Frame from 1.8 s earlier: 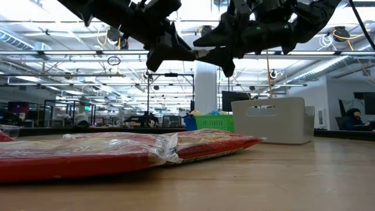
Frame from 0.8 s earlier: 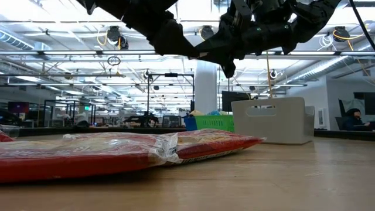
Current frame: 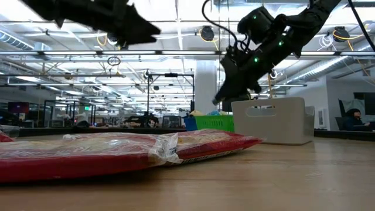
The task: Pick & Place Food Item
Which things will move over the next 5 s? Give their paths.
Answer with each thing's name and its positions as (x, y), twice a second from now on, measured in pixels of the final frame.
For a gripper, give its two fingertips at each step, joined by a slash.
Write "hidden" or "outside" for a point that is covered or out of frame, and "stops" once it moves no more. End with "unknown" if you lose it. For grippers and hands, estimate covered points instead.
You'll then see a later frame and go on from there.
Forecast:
red popcorn packet: (122, 141) (122, 141) (122, 141) (122, 141) (122, 141) (126, 139) (136, 132) (154, 90) (168, 72) (176, 66) (178, 65)
robot's left gripper: (158, 38)/(162, 30) (146, 56)/(151, 44) (146, 56)/(151, 44) (139, 66)/(132, 48) (114, 109)/(110, 100) (104, 152)/(98, 153) (105, 146)/(104, 146) (134, 82)/(134, 83) (153, 65)/(153, 66) (158, 62)/(158, 62) (159, 63)/(159, 64)
robot's right gripper: (219, 96)/(221, 97) (230, 106)/(233, 107) (224, 104)/(228, 106) (217, 97)/(223, 100) (217, 97)/(223, 100) (217, 97)/(223, 100) (217, 97)/(223, 100) (210, 86)/(215, 92) (202, 50)/(202, 61) (205, 47)/(202, 59) (203, 54)/(203, 55)

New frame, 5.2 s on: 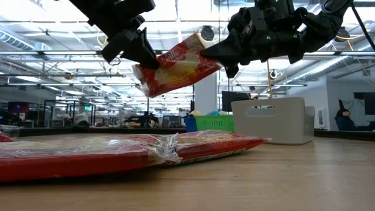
red popcorn packet: (178, 65) (191, 56) (230, 60) (265, 71) (285, 82) (285, 93) (273, 102) (269, 108) (271, 114) hidden hidden
robot's left gripper: (159, 63)/(159, 65) (162, 8)/outside (151, 40)/(151, 37) (151, 55)/(154, 53) (151, 56)/(154, 54) (151, 56)/(154, 54) (151, 56)/(154, 54) (151, 56)/(154, 54) (151, 56)/(154, 53) (153, 52)/(157, 49) (129, 79)/(117, 64)
robot's right gripper: (203, 55)/(203, 55) (208, 50)/(208, 50) (248, 39)/(248, 39) (267, 27)/(267, 27) (292, 44)/(292, 44) (285, 65)/(285, 65) (271, 74)/(271, 74) (270, 83)/(270, 83) (273, 95)/(274, 97) (261, 81)/(263, 85) (230, 46)/(231, 52)

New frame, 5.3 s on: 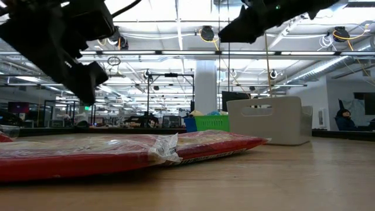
red popcorn packet: (73, 158) (73, 158) (101, 113) (128, 69) (151, 63) (162, 66) (167, 67) (169, 66) (178, 58) (216, 50) (280, 56)
robot's left gripper: (97, 98)/(70, 75) (48, 152)/outside (21, 164)/(12, 163) (84, 73)/(84, 73) (133, 47)/(133, 47) (146, 51)/(146, 51) (150, 51)/(150, 51) (151, 51)/(151, 51) (150, 37)/(152, 33) (134, 39)/(137, 32) (137, 63)/(142, 58)
robot's right gripper: (220, 36)/(221, 41) (221, 27)/(222, 32) (222, 21)/(222, 28) (223, 33)/(223, 41) (221, 42)/(221, 52) (200, 49)/(202, 60) (191, 61)/(193, 69) (192, 65)/(192, 66) (196, 60)/(196, 61) (235, 33)/(235, 34) (287, 29)/(287, 30)

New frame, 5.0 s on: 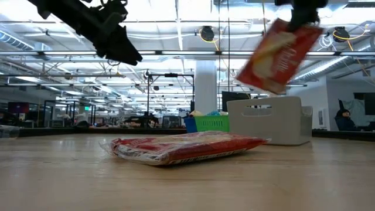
red popcorn packet: (280, 56) (287, 84) (279, 96) (274, 101) hidden hidden hidden hidden hidden hidden hidden
red popcorn packet: (186, 147) (186, 147) (186, 147) (186, 147) (186, 147) (186, 147) (186, 147) (189, 146) (193, 144) (164, 102) (150, 68)
robot's left gripper: (137, 63)/(142, 58) (139, 69)/(145, 65) (139, 69)/(145, 65) (139, 69)/(145, 66) (139, 69)/(145, 65) (144, 64)/(146, 49) (150, 92)/(138, 76) (151, 146)/(143, 140) (139, 157)/(136, 157) (136, 90)/(136, 90) (127, 51)/(127, 51)
robot's right gripper: (287, 29)/(287, 30) (292, 58)/(292, 58) (278, 71)/(278, 73) (272, 74)/(271, 78) (265, 79)/(265, 78) (212, 44)/(213, 48) (205, 23)/(204, 30) (203, 13)/(201, 20) (205, 18)/(204, 24) (218, 37)/(218, 41) (219, 59)/(221, 61)

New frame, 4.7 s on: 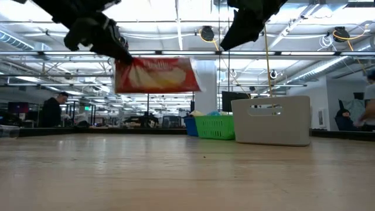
red popcorn packet: (156, 75) (146, 63) (150, 51) (154, 43) (157, 47) (159, 47) (161, 51) (190, 54) (238, 59) (276, 64) (283, 84)
robot's left gripper: (134, 61)/(134, 61) (127, 48)/(127, 48) (138, 34)/(138, 34) (138, 37)/(138, 37) (138, 39)/(138, 39) (139, 36)/(139, 36) (139, 37)/(139, 37) (126, 15)/(127, 6) (112, 35)/(111, 27) (115, 41)/(116, 35) (115, 40)/(117, 34)
robot's right gripper: (224, 46)/(225, 49) (211, 59)/(214, 62) (194, 48)/(197, 60) (188, 36)/(187, 53) (187, 35)/(186, 51) (186, 44)/(187, 52) (187, 49)/(187, 49) (201, 29)/(201, 29) (249, 36)/(249, 36) (280, 38)/(280, 38) (287, 54)/(287, 54)

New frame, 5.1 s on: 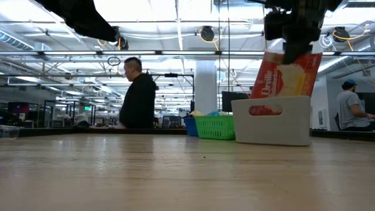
red popcorn packet: (285, 88) (280, 100) (278, 113) hidden hidden hidden hidden hidden hidden hidden hidden
robot's left gripper: (115, 40)/(117, 34) (115, 40)/(117, 34) (115, 41)/(117, 35) (115, 36)/(115, 35) (99, 29)/(93, 19) (93, 47)/(86, 34) (97, 55)/(86, 40) (95, 55)/(83, 40) (97, 58)/(86, 42) stops
robot's right gripper: (287, 60)/(287, 60) (281, 75)/(281, 77) (277, 73)/(276, 81) (274, 37)/(273, 49) (296, 17)/(294, 30) (310, 13)/(306, 28) (298, 25)/(293, 37) (291, 33)/(287, 45) (295, 34)/(284, 48) (288, 68)/(283, 75) (288, 69)/(283, 76)

